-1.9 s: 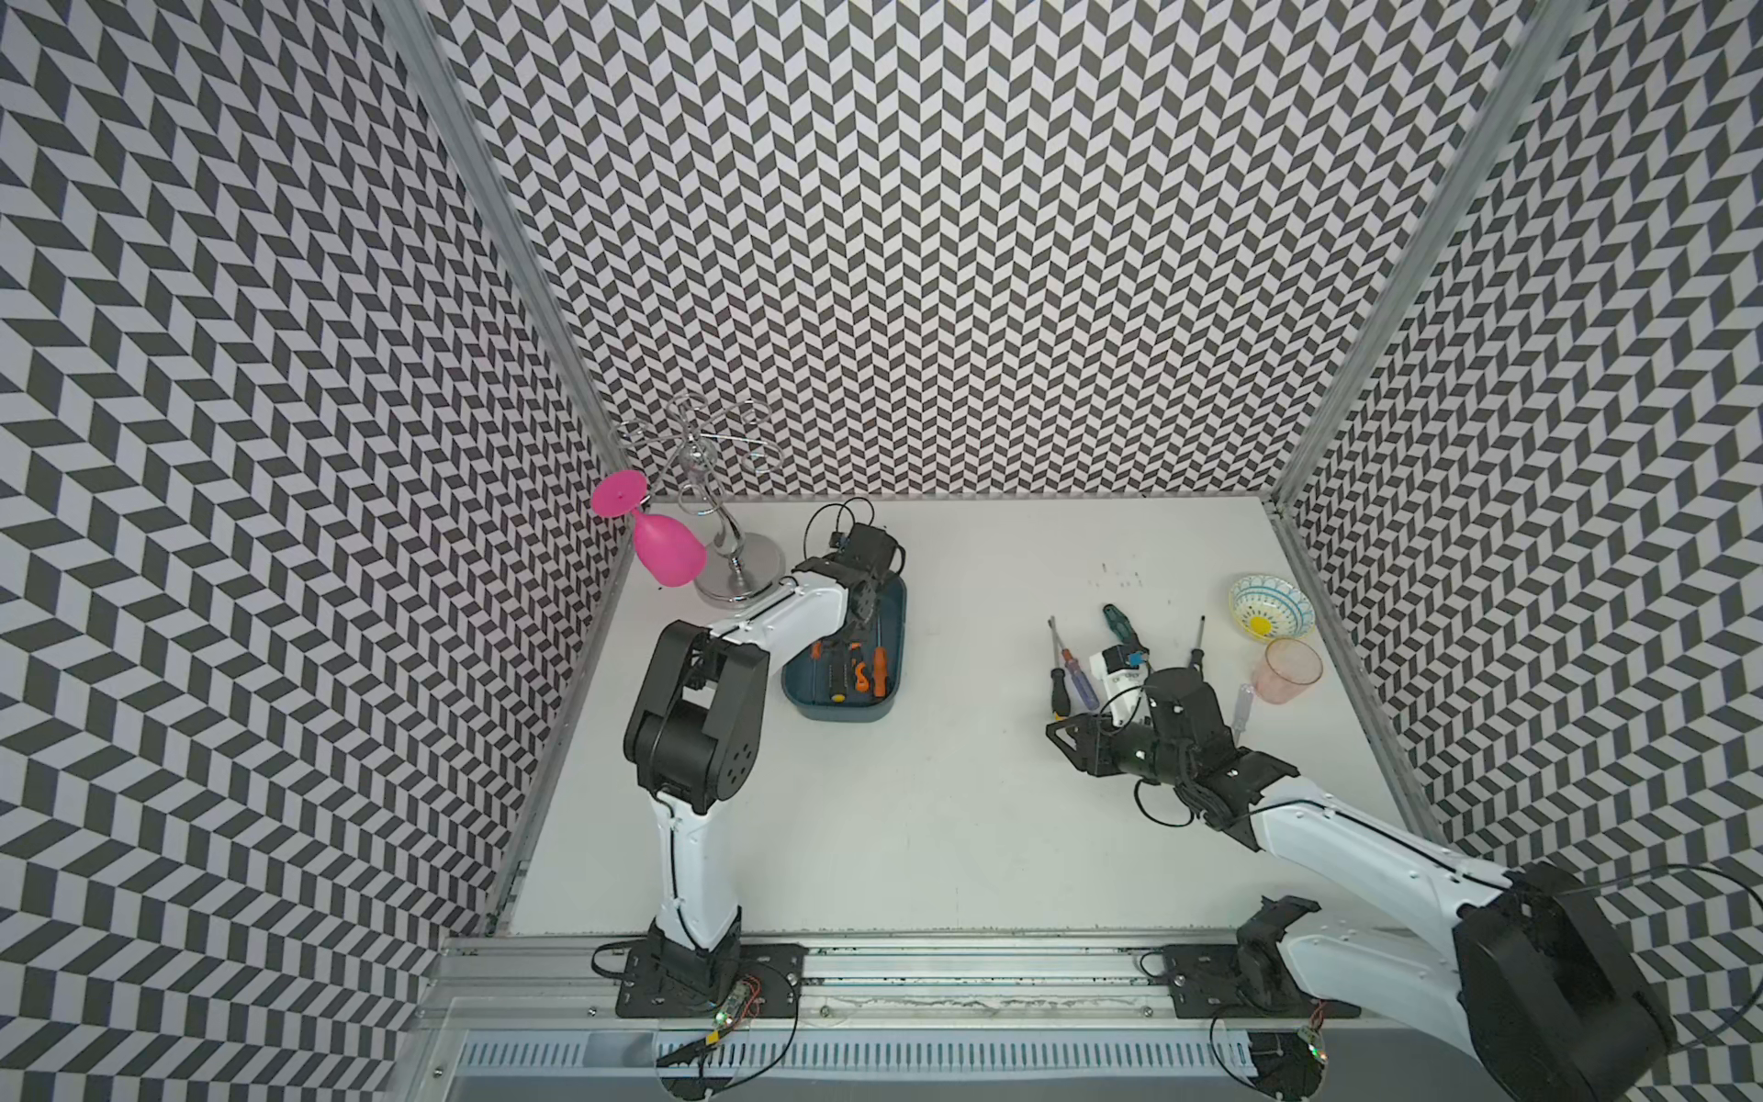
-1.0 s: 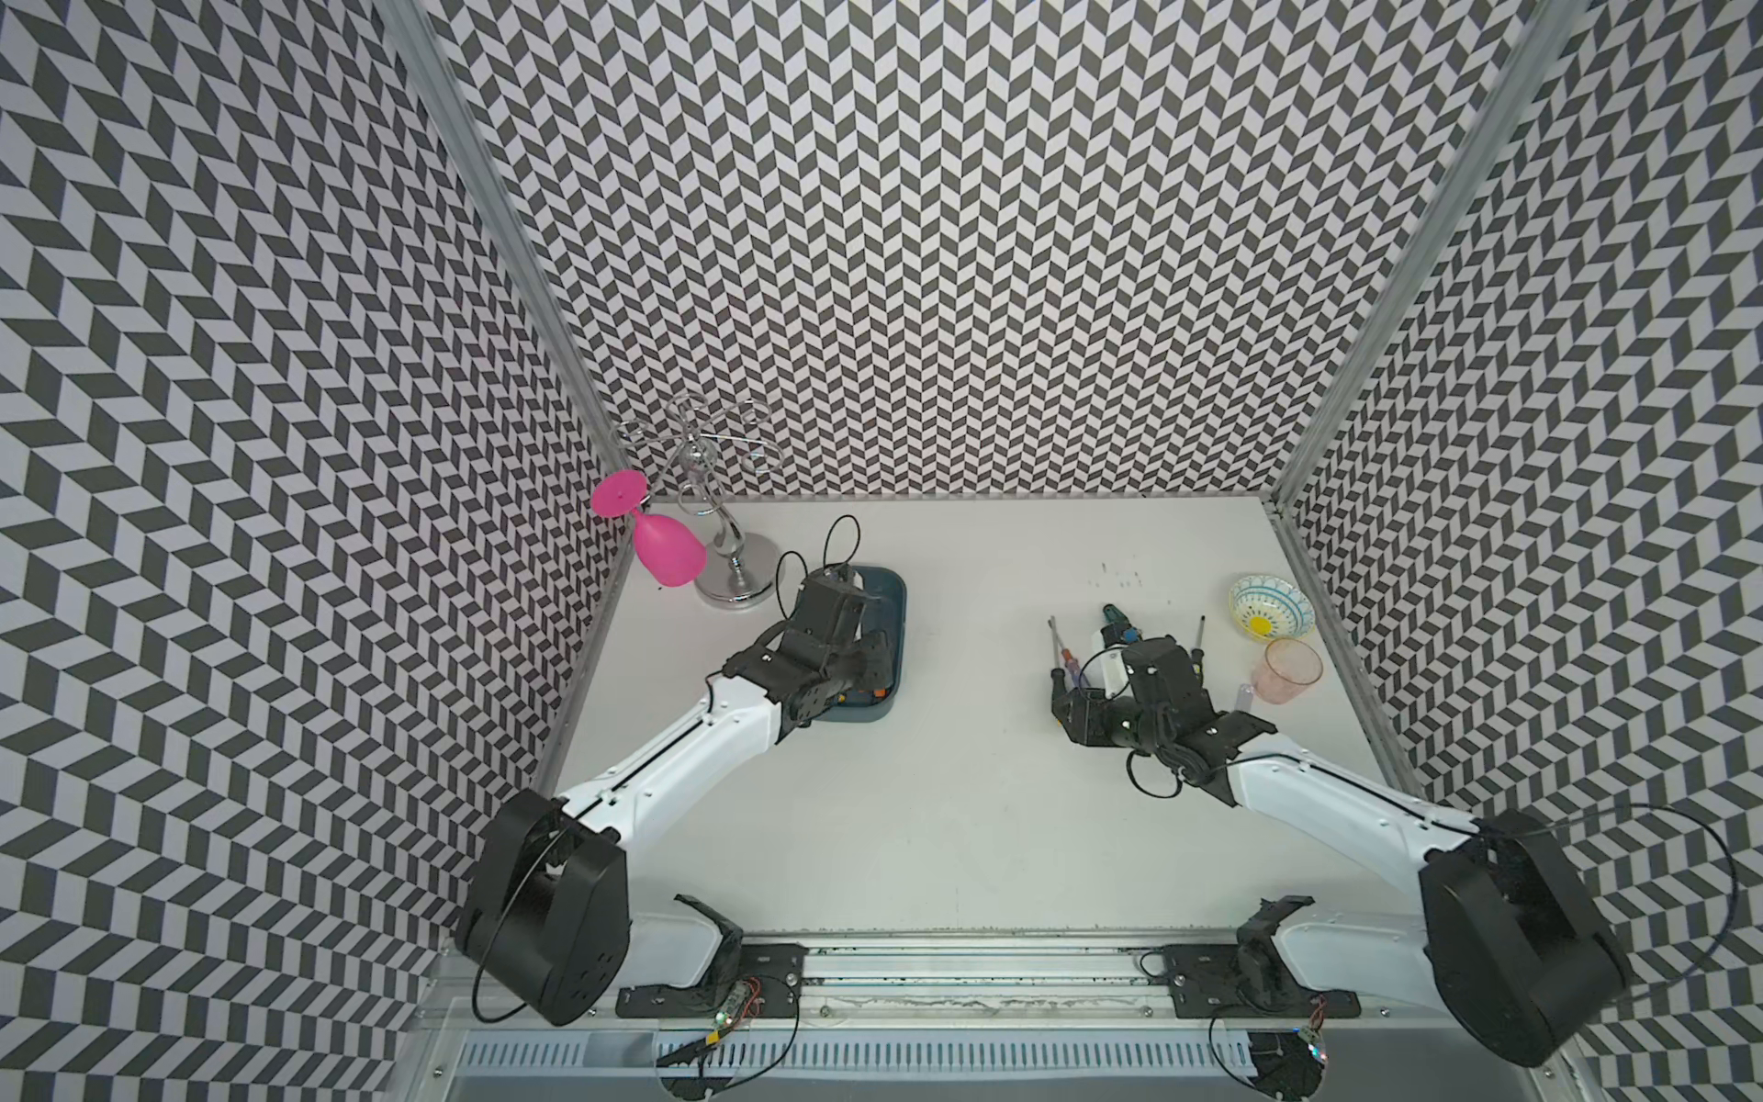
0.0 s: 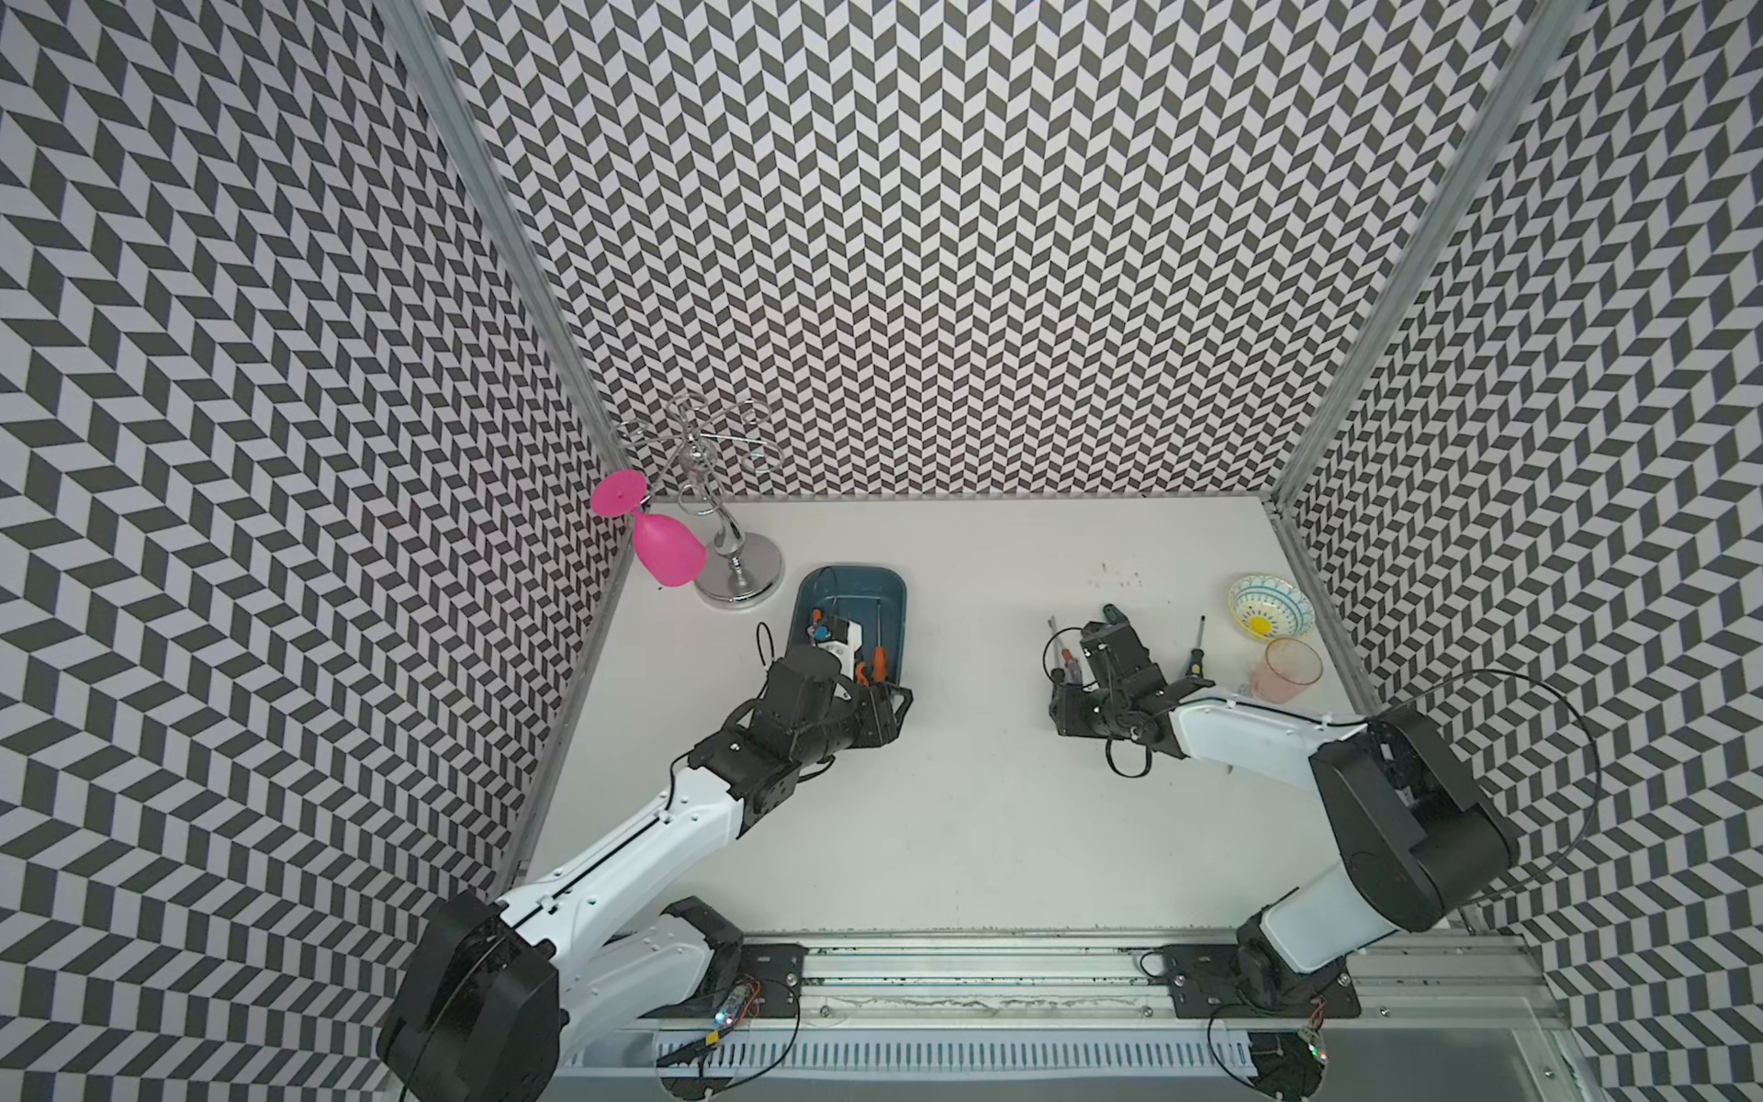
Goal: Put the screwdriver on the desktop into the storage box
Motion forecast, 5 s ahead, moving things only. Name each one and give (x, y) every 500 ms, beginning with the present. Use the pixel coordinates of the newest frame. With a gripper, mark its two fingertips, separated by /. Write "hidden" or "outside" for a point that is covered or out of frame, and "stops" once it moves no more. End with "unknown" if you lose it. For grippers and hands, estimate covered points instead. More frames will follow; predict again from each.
black screwdriver with yellow end: (1058, 683) (1058, 683) (1058, 683) (1050, 678) (1029, 671) (1009, 664) (997, 660) (1006, 661) (954, 638) (883, 638) (862, 655)
robot's left gripper: (880, 699)/(911, 697) (886, 700)/(917, 697) (890, 705)/(921, 701) (892, 706)/(922, 703) (900, 700)/(932, 697) (956, 688)/(990, 689) (1003, 691)/(1028, 695) (1020, 686)/(1031, 688) (963, 645)/(976, 646) (872, 637)/(885, 637) (864, 634)/(877, 634)
robot's right gripper: (1051, 709)/(1078, 711) (1049, 708)/(1072, 709) (1048, 709)/(1069, 710) (1046, 710)/(1063, 711) (1037, 723)/(1052, 722) (1018, 719)/(1029, 714) (1010, 728)/(1019, 722) (1010, 728)/(1021, 721) (1025, 729)/(1043, 722) stops

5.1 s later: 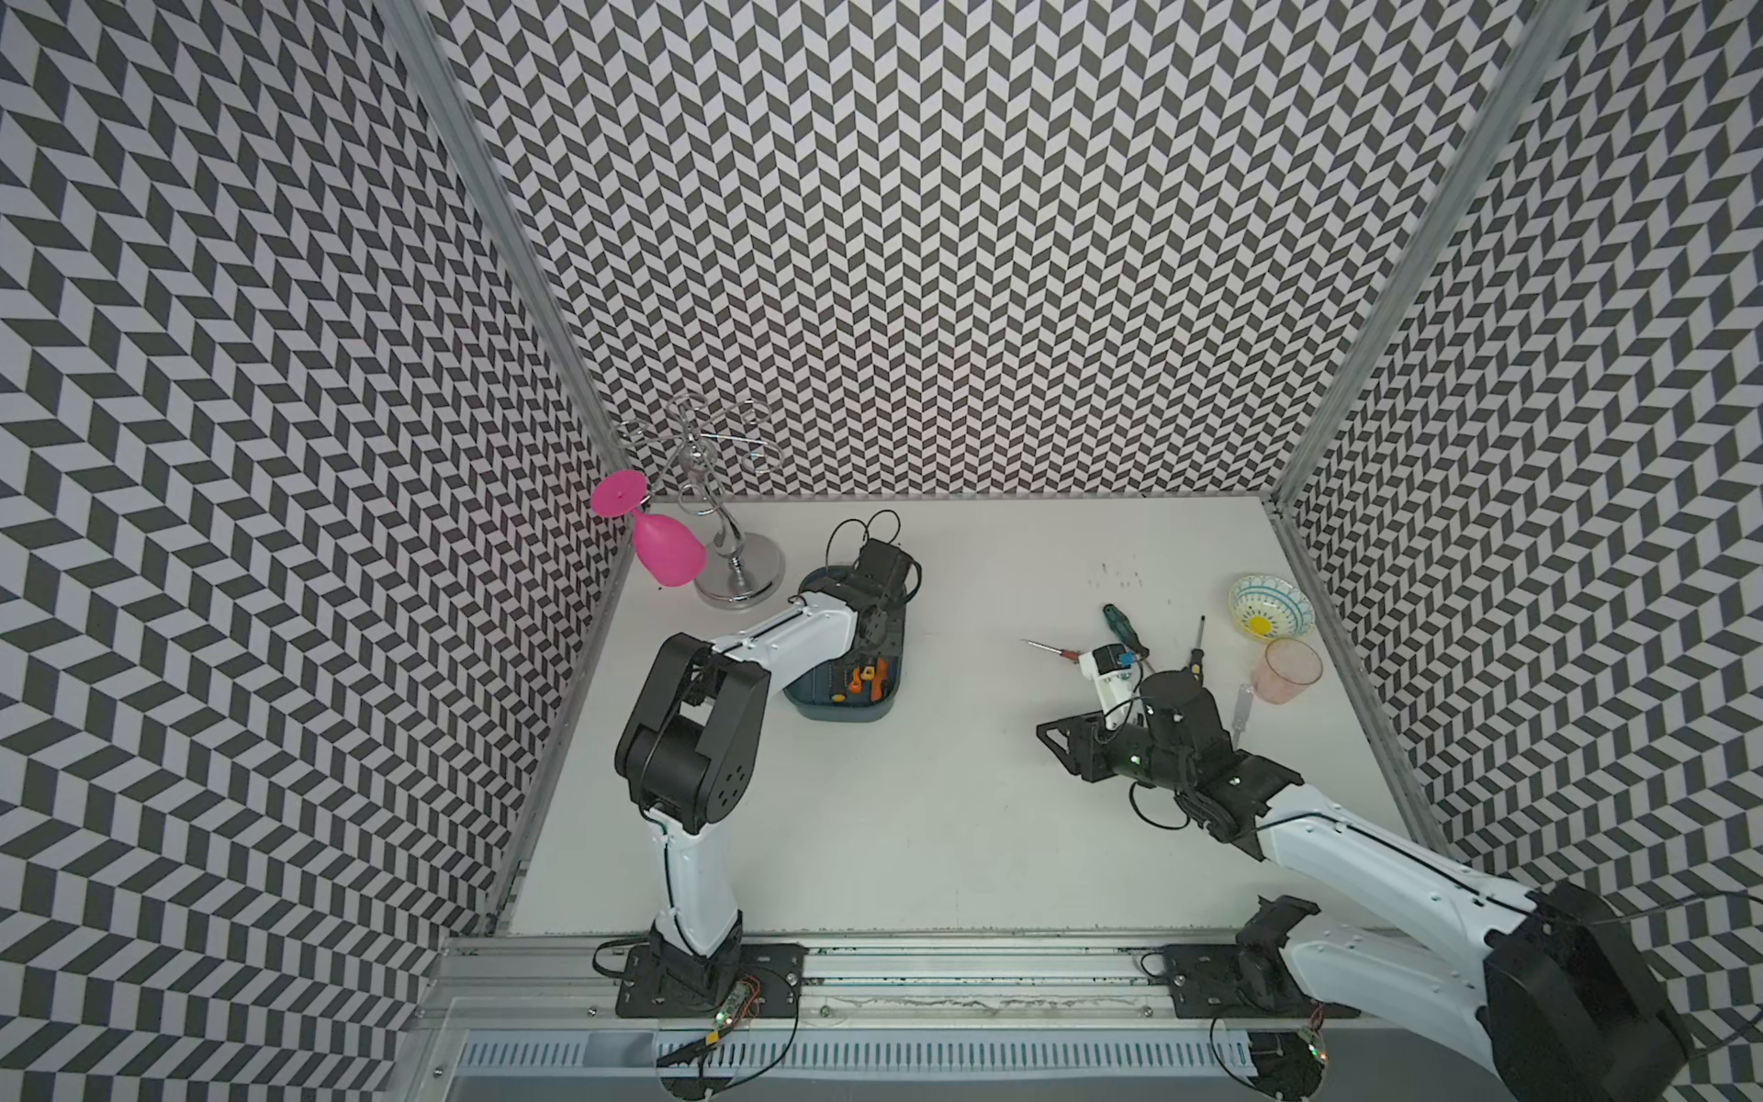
robot's left gripper: (863, 637)/(876, 638) (851, 646)/(878, 648) (848, 618)/(882, 618) (862, 649)/(901, 649) (871, 689)/(909, 688) (880, 708)/(918, 708) (881, 710)/(919, 710) (882, 714)/(919, 713) (886, 713)/(922, 712) (886, 713)/(922, 711) (900, 700)/(934, 698)
robot's right gripper: (1038, 730)/(1057, 726) (1039, 728)/(1060, 724) (1042, 727)/(1063, 723) (1042, 713)/(1067, 710) (1039, 672)/(1068, 672) (1067, 639)/(1100, 643) (1074, 646)/(1107, 650) (1067, 668)/(1098, 672) (1063, 686)/(1094, 688) (1071, 693)/(1082, 693) (1061, 693)/(1073, 693)

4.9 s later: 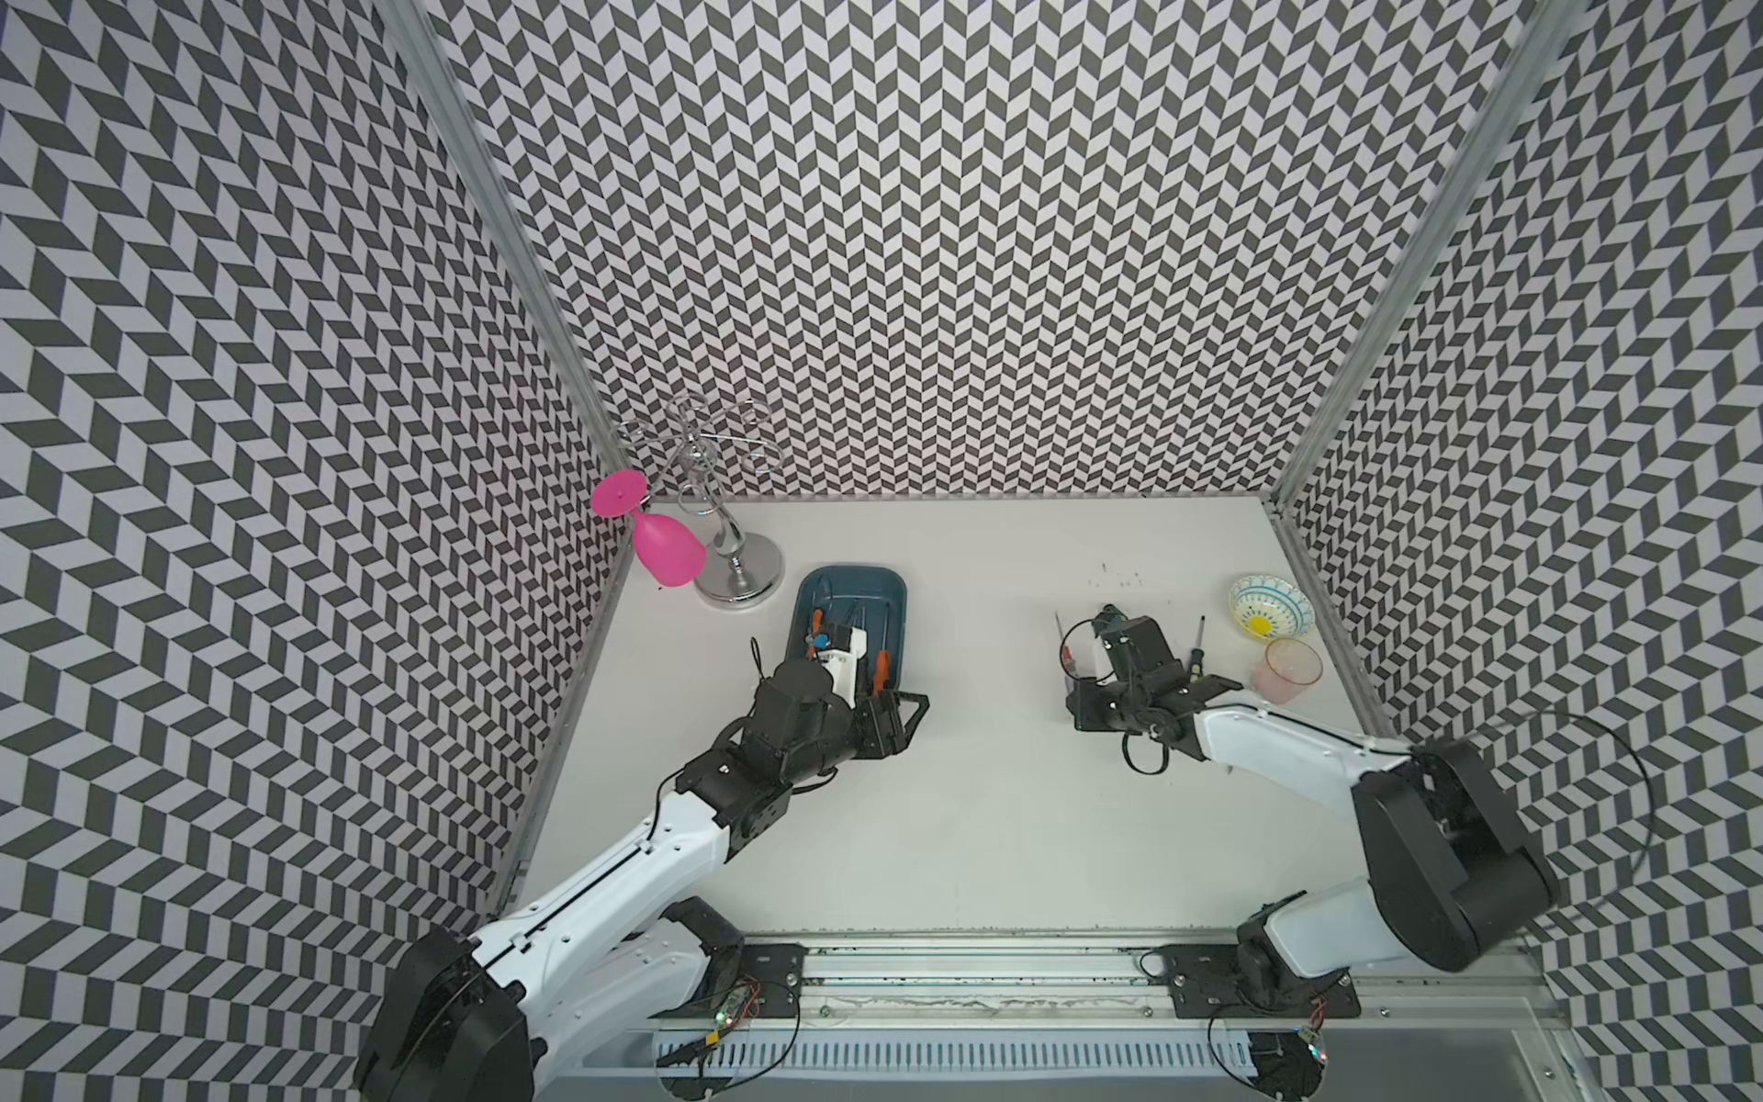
red and blue screwdriver: (1072, 664) (1033, 656) (1005, 667) (1005, 661) (1005, 656) (923, 640) (884, 639) (878, 647) (873, 653) (871, 656) hidden
robot's left gripper: (894, 705)/(928, 703) (941, 682)/(977, 683) (988, 676)/(1023, 682) (1014, 677)/(1026, 679) (1006, 655)/(1016, 657) (898, 617)/(911, 616) (880, 626)/(892, 626) (871, 633)/(883, 634) (862, 636)/(884, 638) (859, 615)/(890, 617) (875, 644)/(915, 645)
robot's right gripper: (1068, 702)/(1080, 702) (1036, 700)/(1044, 698) (1015, 724)/(1021, 721) (1015, 722)/(1020, 718) (1018, 727)/(1032, 720) (1031, 729)/(1049, 724) (1037, 730)/(1056, 725) (1038, 730)/(1056, 726) (1038, 730)/(1057, 726) (1042, 728)/(1061, 724) (1051, 700)/(1079, 699)

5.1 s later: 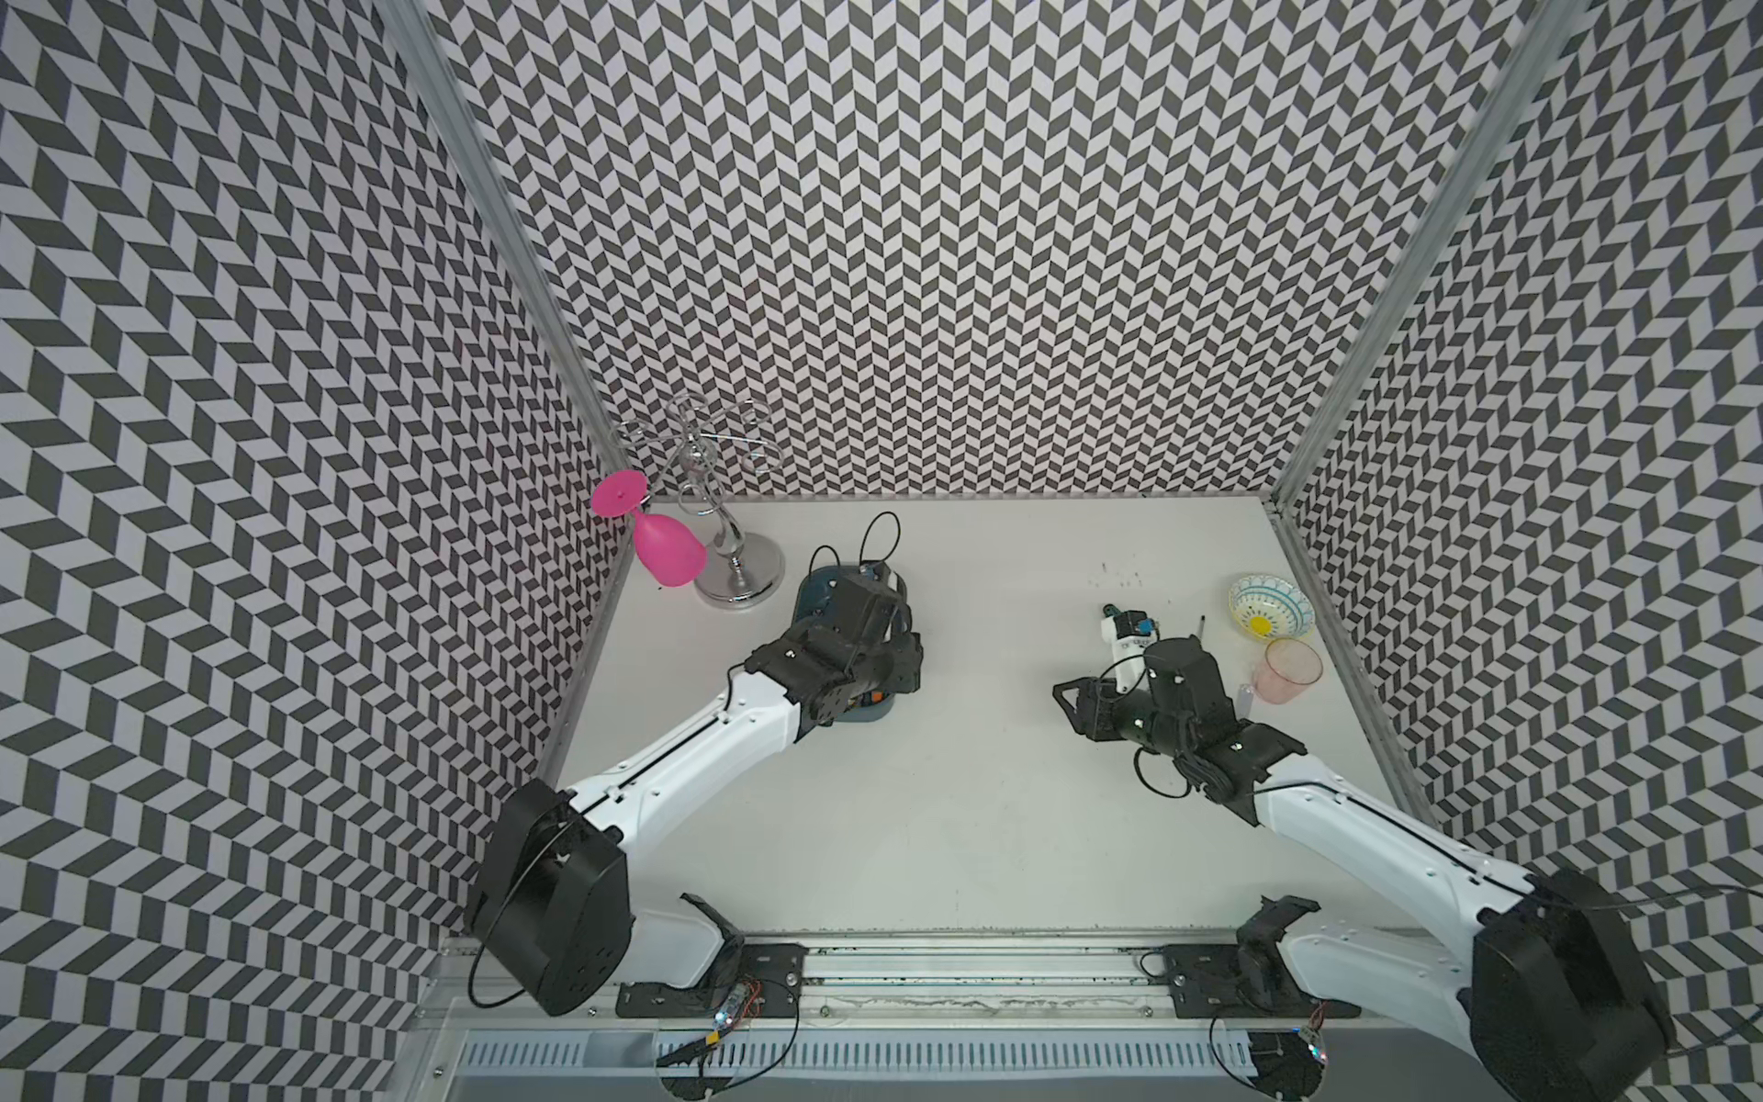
green-handled screwdriver: (1129, 645) (1129, 645) (1129, 645) (1129, 645) (1129, 645) (1127, 650) (1116, 656) (1107, 661) (1085, 672) (1055, 672) (1029, 684)
robot's left gripper: (879, 651)/(919, 653) (885, 681)/(926, 683) (897, 703)/(937, 705) (900, 708)/(939, 710) (900, 709)/(939, 711) (901, 714)/(940, 715) (901, 716)/(940, 717) (902, 715)/(940, 715) (902, 695)/(942, 694) (924, 670)/(964, 670) (968, 665)/(1005, 668)
robot's right gripper: (1055, 690)/(1083, 690) (1076, 650)/(1108, 656) (1106, 629)/(1139, 639) (1123, 622)/(1156, 632) (1119, 634)/(1145, 641) (1114, 642)/(1134, 647) (1105, 649)/(1128, 654) (1102, 655)/(1117, 658) (1076, 671)/(1089, 673) (1042, 673)/(1052, 673) (1018, 688)/(1025, 686)

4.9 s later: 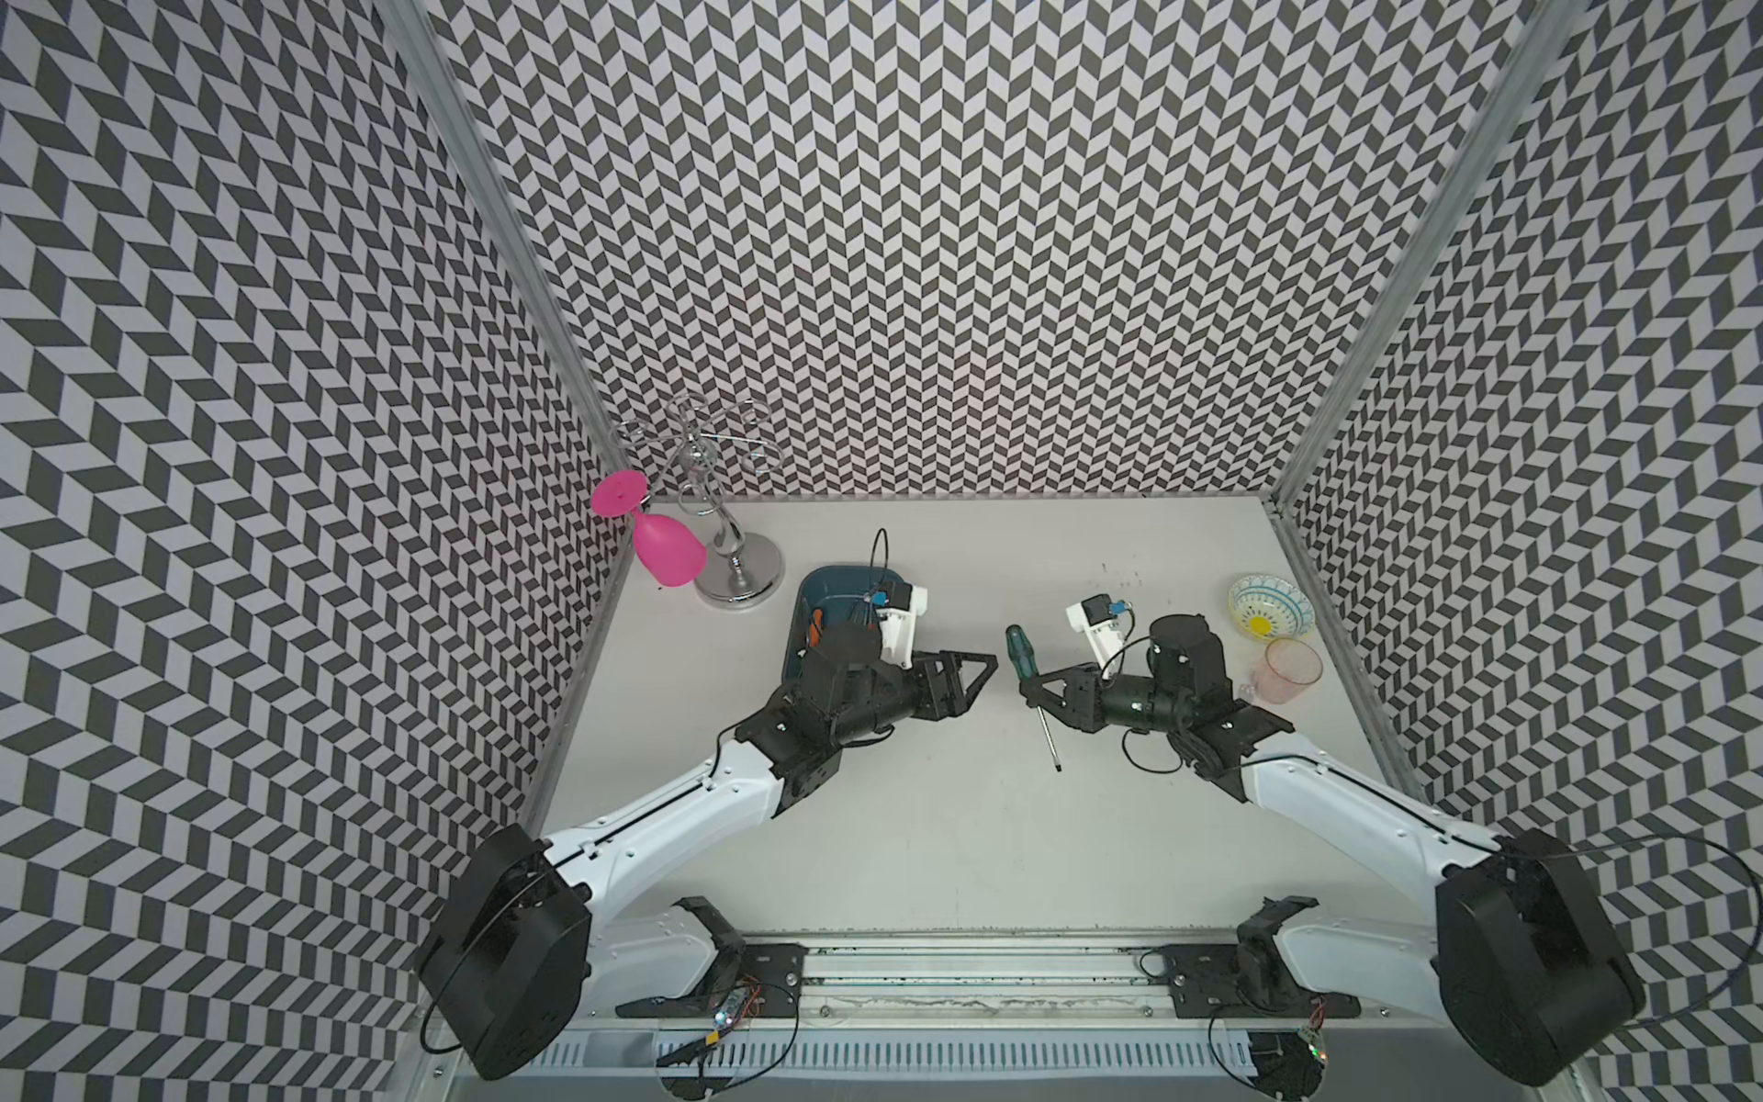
green-handled screwdriver: (1030, 683) (1022, 686) (1019, 692) (1022, 683) (981, 661) (895, 620) (884, 617) stops
robot's left gripper: (959, 662)/(996, 663) (992, 674)/(1025, 677) (1011, 674)/(1031, 676) (1019, 668)/(1033, 669) (977, 644)/(992, 645) (883, 596)/(902, 595) (871, 591)/(889, 591) (876, 610)/(893, 611) (870, 615)/(899, 616) (866, 597)/(900, 595) (879, 649)/(915, 647)
robot's right gripper: (1021, 687)/(1028, 685) (1012, 691)/(1019, 688) (1010, 698)/(1016, 695) (1008, 699)/(1017, 693) (1015, 700)/(1027, 695) (1024, 708)/(1038, 704) (1027, 709)/(1041, 705) (1027, 713)/(1041, 709) (1028, 712)/(1042, 709) (1036, 709)/(1051, 707) (1082, 666)/(1103, 670)

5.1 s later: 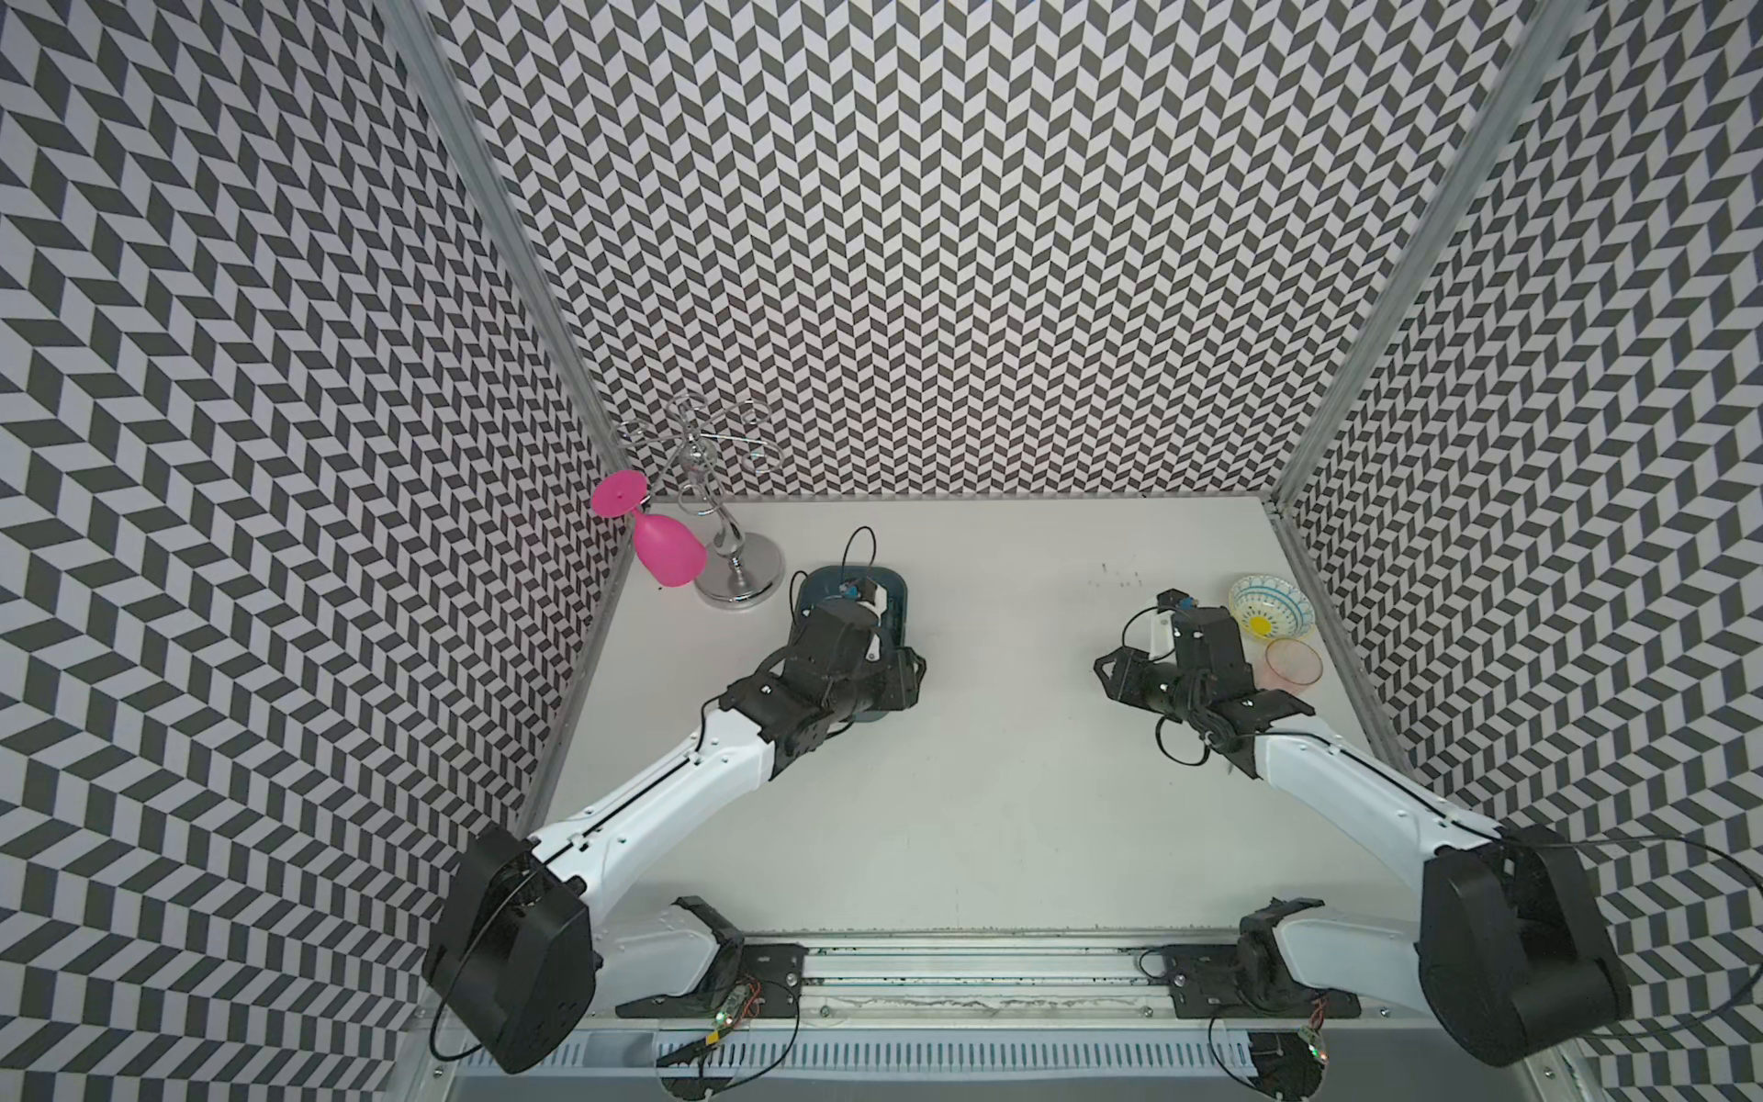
black and yellow screwdriver: hidden hidden (1195, 661) (1195, 661) (1176, 657) (1096, 645) (1036, 659) (1025, 660) (1025, 663) (1021, 660) (986, 631)
robot's left gripper: (887, 666)/(924, 665) (905, 703)/(939, 704) (937, 715)/(968, 721) (940, 719)/(971, 725) (939, 723)/(971, 728) (939, 688)/(975, 691) (967, 664)/(1003, 666) (1002, 664)/(1031, 668) (1028, 666)/(1039, 667) (1035, 665)/(1042, 666) (963, 617)/(973, 618)
robot's right gripper: (1095, 664)/(1116, 670) (1132, 653)/(1156, 663) (1176, 652)/(1202, 665) (1185, 672)/(1208, 683) (1169, 676)/(1186, 684) (1085, 665)/(1097, 668) (1034, 686)/(1042, 685) (1020, 700)/(1027, 697) (1021, 698)/(1027, 695) (1020, 707)/(1030, 701) (1030, 706)/(1044, 701)

